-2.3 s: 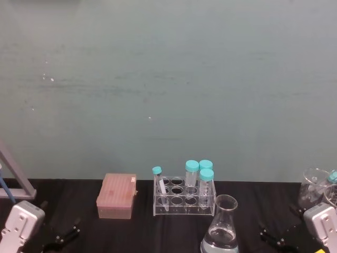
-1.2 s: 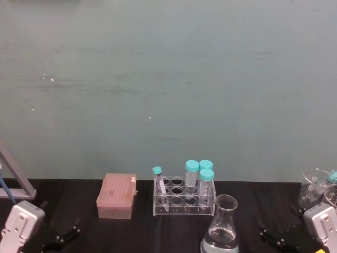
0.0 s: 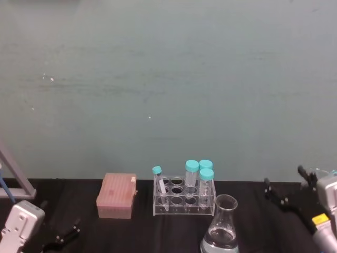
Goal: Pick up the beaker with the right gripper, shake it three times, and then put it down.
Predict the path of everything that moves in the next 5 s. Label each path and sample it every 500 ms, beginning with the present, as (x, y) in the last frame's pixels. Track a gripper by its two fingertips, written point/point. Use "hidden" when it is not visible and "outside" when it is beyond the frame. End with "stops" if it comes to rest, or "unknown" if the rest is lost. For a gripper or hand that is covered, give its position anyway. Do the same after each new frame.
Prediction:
robot's right gripper: (267, 180)/(299, 167) (248, 164)/(278, 152) (230, 190)/(257, 176) (224, 213)/(249, 198) (220, 220)/(245, 205) (212, 223)/(236, 207) (206, 218)/(230, 203) (204, 216)/(229, 202) (205, 216)/(230, 202) (208, 214)/(226, 204) (211, 212)/(223, 206)

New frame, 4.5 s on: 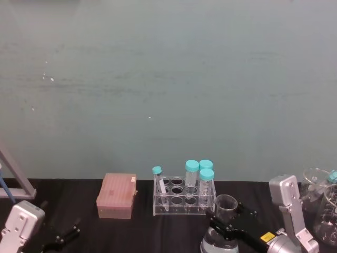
glass conical flask with clear liquid: (221, 231) (222, 230) (226, 223) (230, 218) (236, 211) (252, 205) (268, 197) (276, 185) (258, 199) (249, 212) (245, 218)
robot's right gripper: (208, 214)/(226, 204) (211, 212)/(223, 206) (214, 205)/(226, 198) (221, 194)/(233, 189) (241, 181)/(249, 186) (244, 181)/(253, 186) (252, 180)/(264, 169) (254, 183)/(262, 169) (244, 181)/(256, 172) (240, 188)/(252, 183) (236, 194)/(247, 189)

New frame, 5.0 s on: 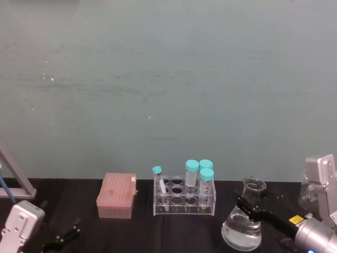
glass conical flask with clear liquid: (245, 218) (245, 217) (231, 218) (239, 216) (256, 210) (273, 199) (260, 200) (247, 206) (242, 209) (241, 207) (235, 203)
robot's right gripper: (236, 194)/(247, 189) (236, 193)/(248, 188) (233, 188)/(240, 191) (237, 187)/(243, 193) (243, 190)/(255, 182) (253, 191)/(262, 178) (246, 184)/(258, 175) (236, 184)/(247, 179) (233, 187)/(244, 180) (233, 186)/(245, 180) (238, 170)/(246, 173)

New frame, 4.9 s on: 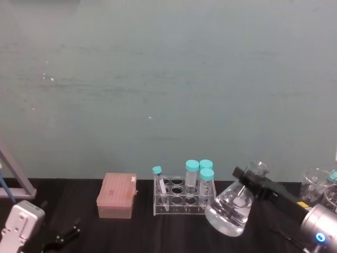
glass conical flask with clear liquid: (235, 202) (237, 204) (243, 204) (266, 198) (281, 193) (270, 197) (257, 209) (254, 214) (254, 214) (250, 214) (243, 216)
robot's right gripper: (236, 172)/(245, 172) (243, 171)/(248, 178) (245, 175)/(253, 178) (253, 182)/(263, 170) (257, 189)/(265, 174) (252, 186)/(261, 173) (244, 189)/(256, 181) (242, 193)/(253, 186) (243, 193)/(254, 185) (245, 190)/(256, 184) (232, 195)/(243, 189)

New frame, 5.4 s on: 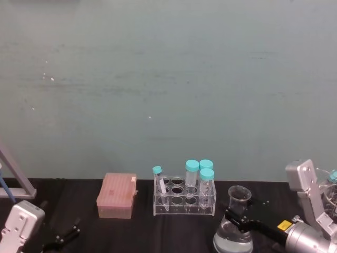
glass conical flask with clear liquid: (235, 224) (229, 226) (228, 227) (226, 228) (224, 229) (223, 229) stops
robot's right gripper: (223, 205)/(233, 198) (217, 207)/(228, 199) (216, 209)/(227, 201) (214, 210)/(225, 202) (213, 211)/(223, 204) (211, 210)/(222, 203) (210, 211)/(220, 205) (210, 212)/(220, 205) (210, 212)/(220, 205) (206, 216)/(224, 204) (204, 216)/(227, 201)

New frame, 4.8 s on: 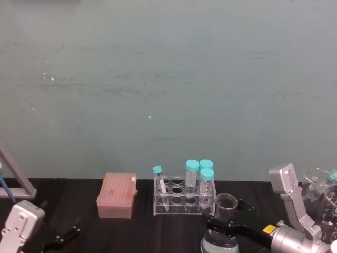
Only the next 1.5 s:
robot's right gripper: (204, 217)/(227, 202) (206, 213)/(228, 198) (212, 196)/(234, 182) (257, 181)/(287, 170)

